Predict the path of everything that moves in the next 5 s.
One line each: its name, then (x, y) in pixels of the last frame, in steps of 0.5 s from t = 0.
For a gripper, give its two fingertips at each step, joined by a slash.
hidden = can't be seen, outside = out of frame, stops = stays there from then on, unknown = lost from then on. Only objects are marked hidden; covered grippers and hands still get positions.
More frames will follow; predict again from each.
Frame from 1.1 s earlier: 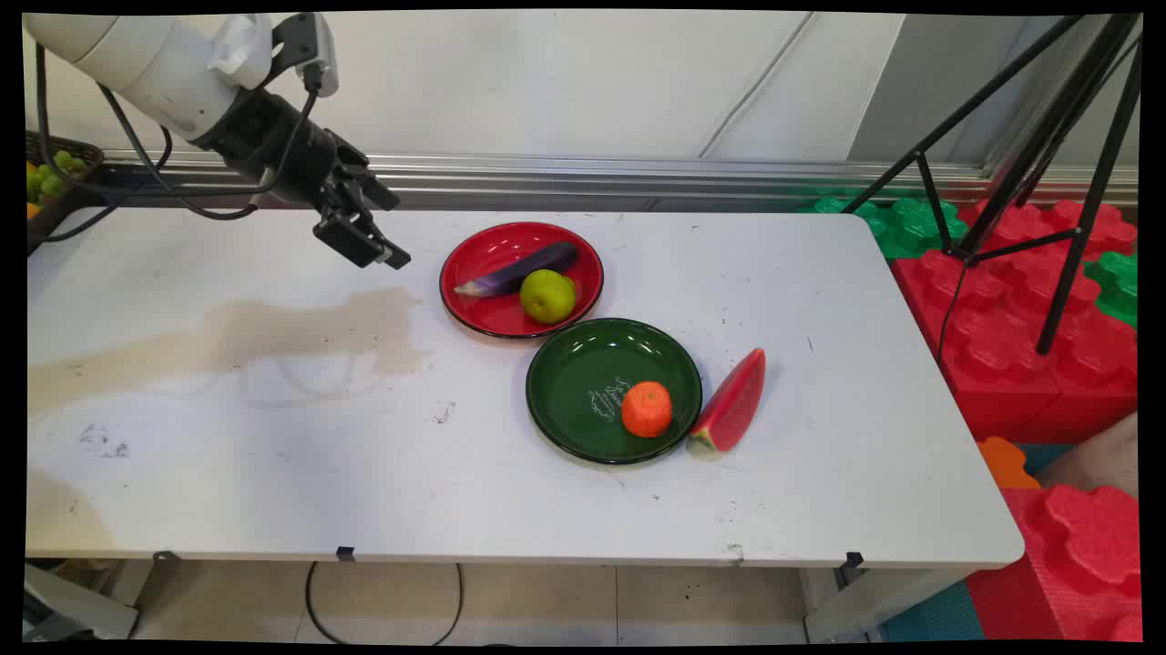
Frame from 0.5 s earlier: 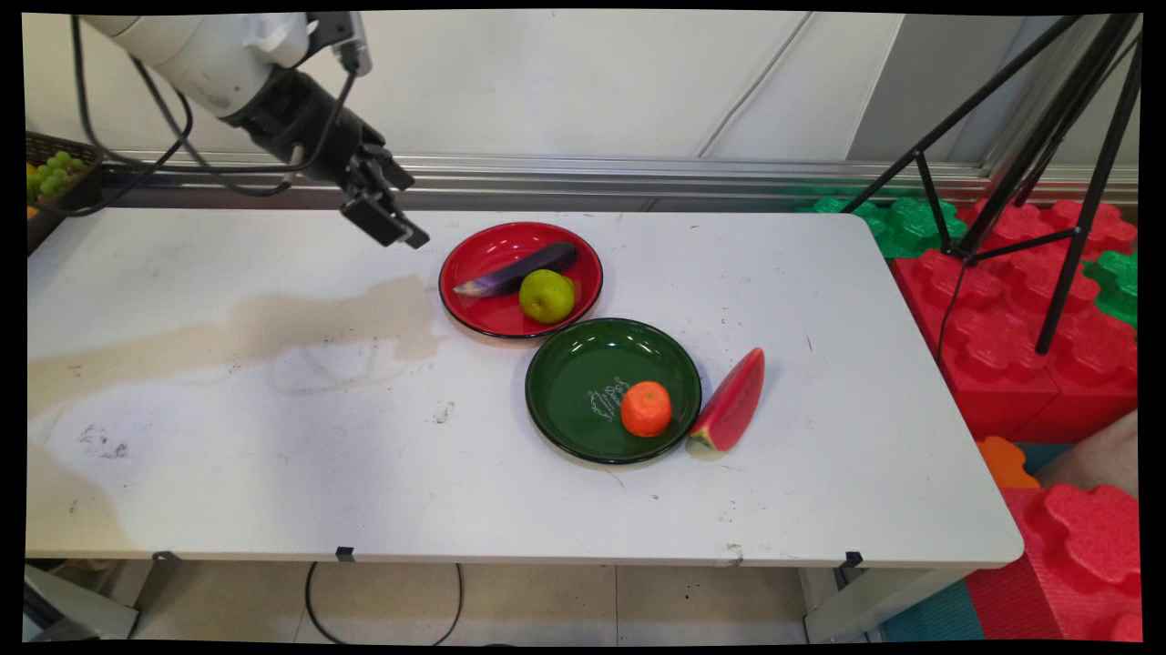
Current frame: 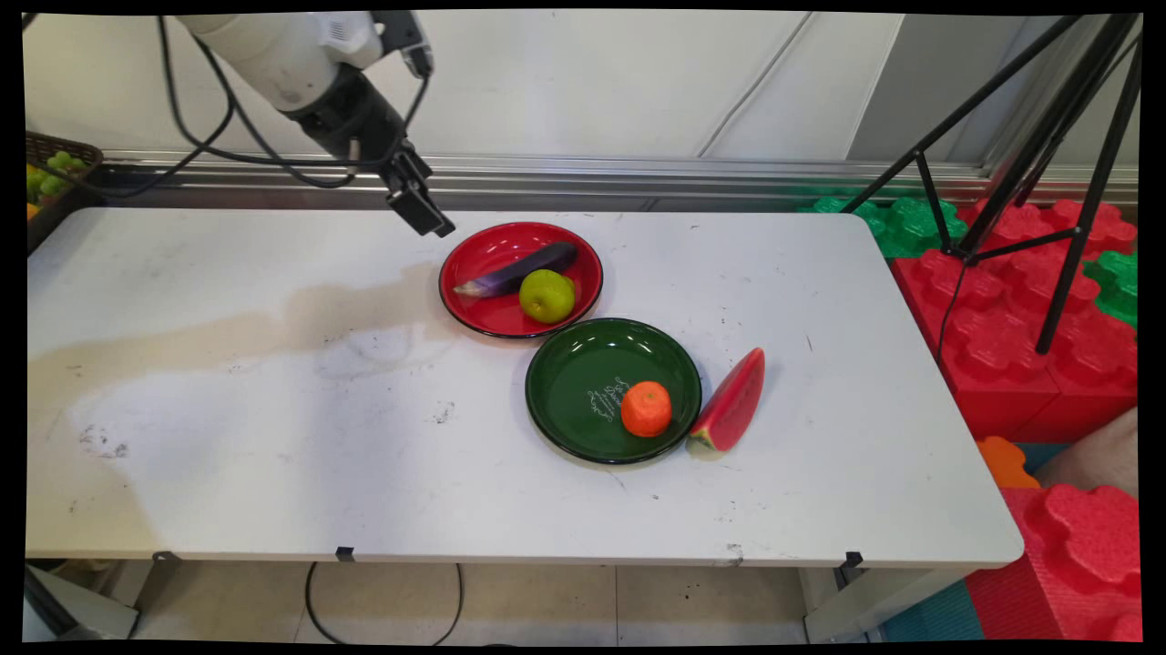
purple eggplant: (519, 271) (519, 271) (519, 271) (519, 271) (516, 266) (510, 257) (503, 236) (493, 216) (456, 247) (418, 307) (398, 346)
black robot gripper: (446, 231)/(428, 176) (472, 249)/(455, 200) (498, 267)/(483, 224) (503, 282)/(491, 248) (502, 286)/(491, 257) (498, 280)/(486, 255) (485, 261)/(474, 237) (464, 244)/(457, 220) (422, 271)/(421, 247) (376, 325)/(381, 297) (356, 361)/(365, 334)

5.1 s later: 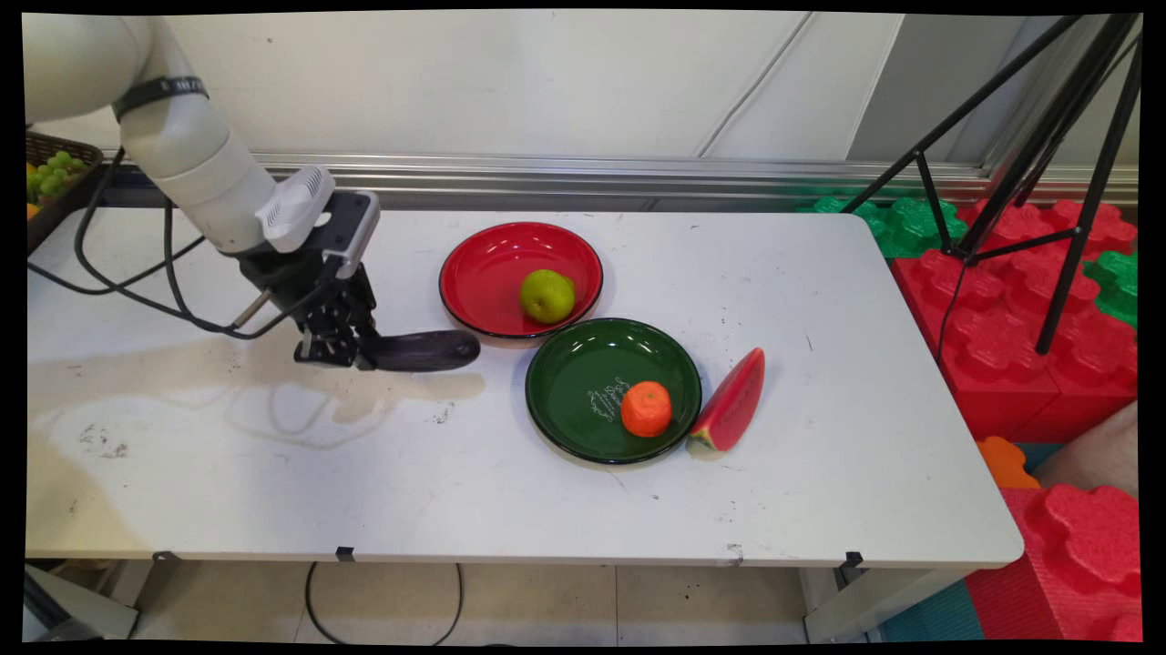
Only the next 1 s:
purple eggplant: (395, 351) (385, 364) (375, 375)
black robot gripper: (353, 366)/(363, 338) (345, 380)/(354, 351) (337, 393)/(346, 362)

